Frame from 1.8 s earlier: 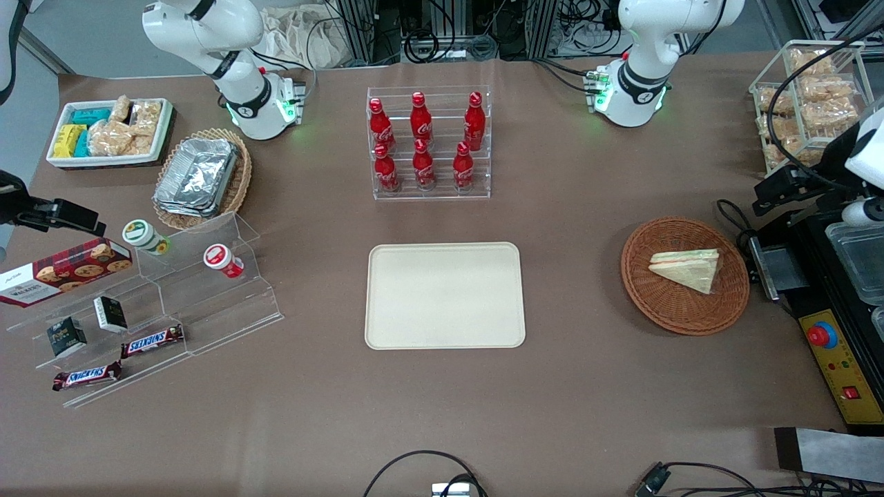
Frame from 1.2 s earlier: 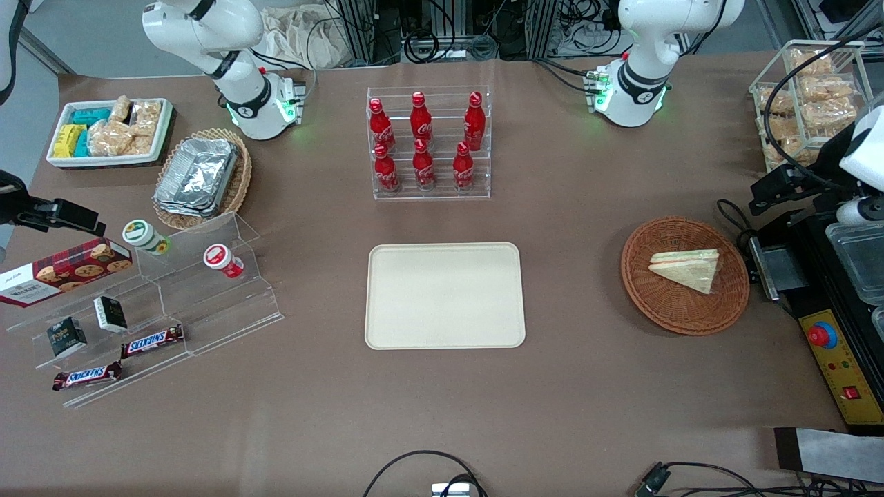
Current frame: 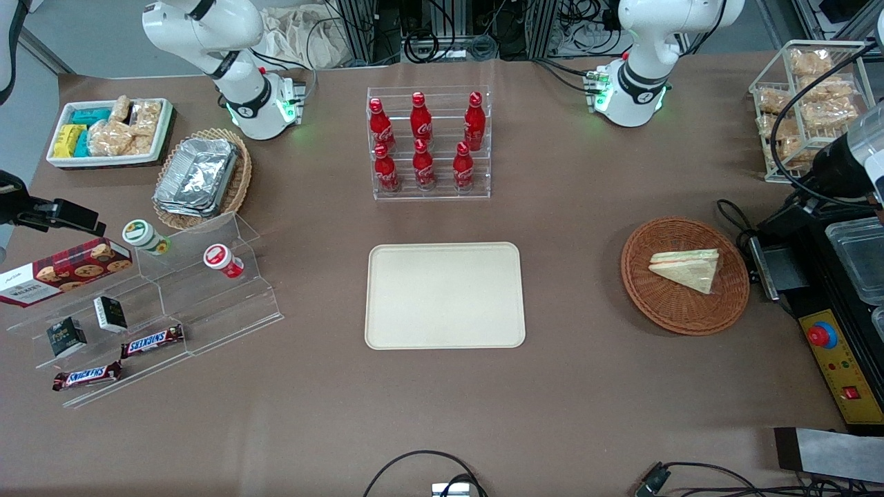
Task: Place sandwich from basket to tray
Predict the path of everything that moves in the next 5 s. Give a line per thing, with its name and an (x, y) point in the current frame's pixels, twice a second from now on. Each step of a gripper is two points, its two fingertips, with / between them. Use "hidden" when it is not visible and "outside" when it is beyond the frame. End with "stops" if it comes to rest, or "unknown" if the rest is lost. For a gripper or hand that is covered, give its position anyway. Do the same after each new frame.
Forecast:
gripper: (763, 228)/(795, 190) (756, 234)/(782, 194) (744, 241)/(761, 205) (744, 245)/(755, 211) (726, 251)/(736, 219) (721, 258)/(730, 227) (717, 265)/(725, 234) (711, 271)/(718, 241) (698, 276)/(705, 246) (696, 271)/(700, 257) (700, 270)/(702, 261)

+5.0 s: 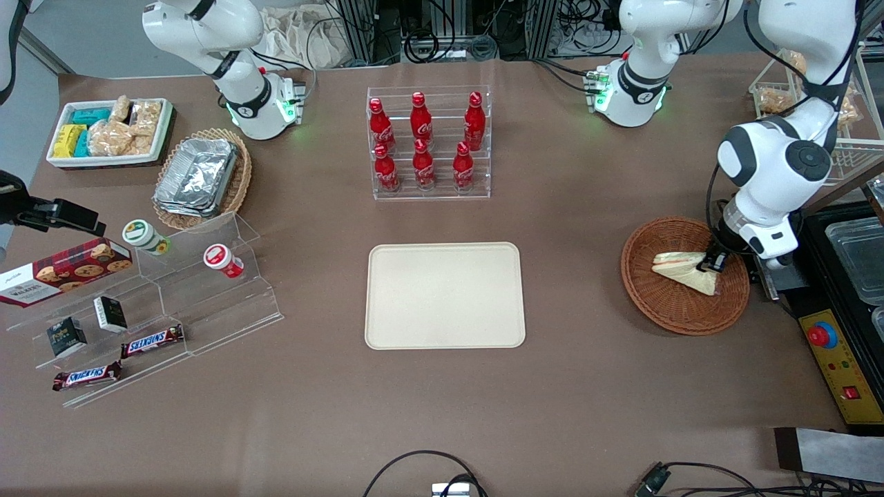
wrapped triangular sandwich: (691, 271) (700, 257) (671, 254) (642, 251) (608, 252) (565, 260) (530, 272) (509, 282) (493, 284) stops
gripper: (701, 269)/(703, 261) (711, 256)/(715, 251) (704, 249)/(710, 245) (661, 248)/(668, 245) (614, 245)/(621, 243) (565, 248)/(572, 248) (530, 260)/(537, 260) (508, 273)/(515, 273) (493, 279)/(499, 279) (487, 276)/(493, 276) (486, 277)/(492, 277)

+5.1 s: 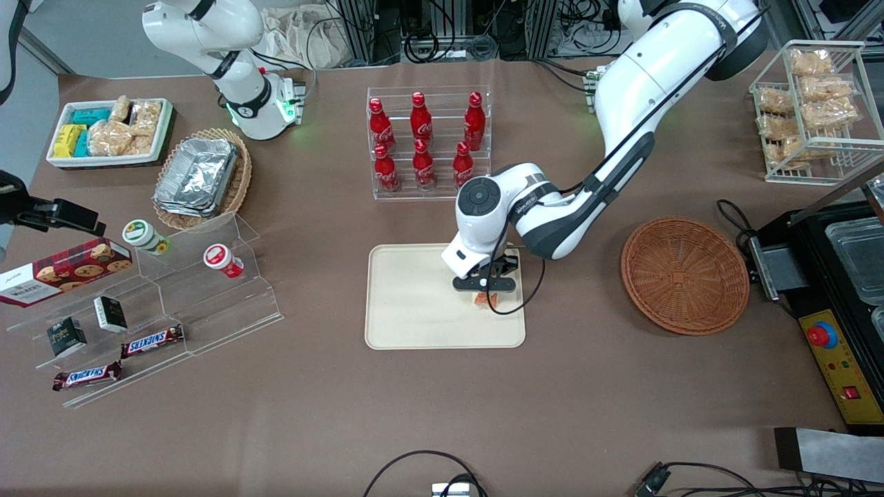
gripper: (486, 277)/(493, 277) (479, 280)/(505, 279) (477, 284)/(507, 283) (481, 290)/(512, 288) (521, 304)/(556, 294) (596, 320)/(634, 302) (653, 298)/(704, 280) (741, 249)/(804, 240) (800, 204)/(871, 204) (790, 175)/(863, 176) (778, 179)/(848, 181)

